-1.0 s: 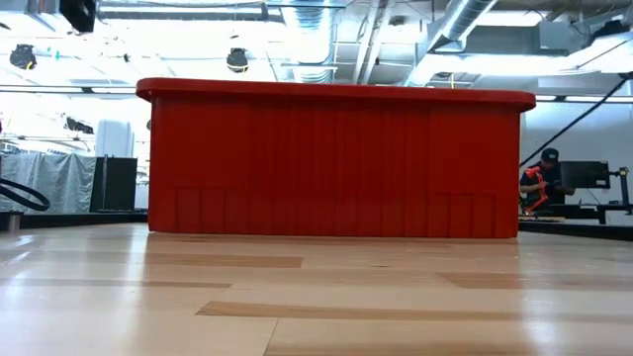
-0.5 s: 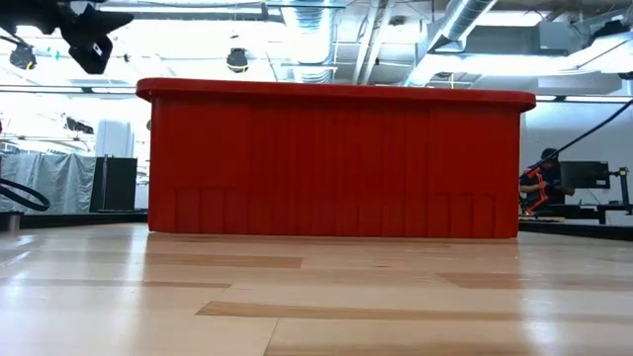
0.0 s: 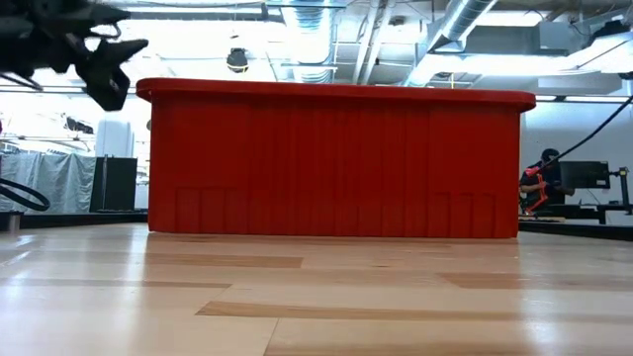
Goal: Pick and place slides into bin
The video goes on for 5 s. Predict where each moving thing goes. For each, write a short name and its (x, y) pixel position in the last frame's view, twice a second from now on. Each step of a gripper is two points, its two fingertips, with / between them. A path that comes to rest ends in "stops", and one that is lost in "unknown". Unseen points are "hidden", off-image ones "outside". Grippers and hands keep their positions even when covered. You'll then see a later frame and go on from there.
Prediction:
robot's left gripper: (146, 38)/(129, 14) (152, 46)/(138, 24) (159, 60)/(149, 41) (159, 78)/(150, 59) (121, 60)/(95, 36) (123, 62)/(99, 39) stops

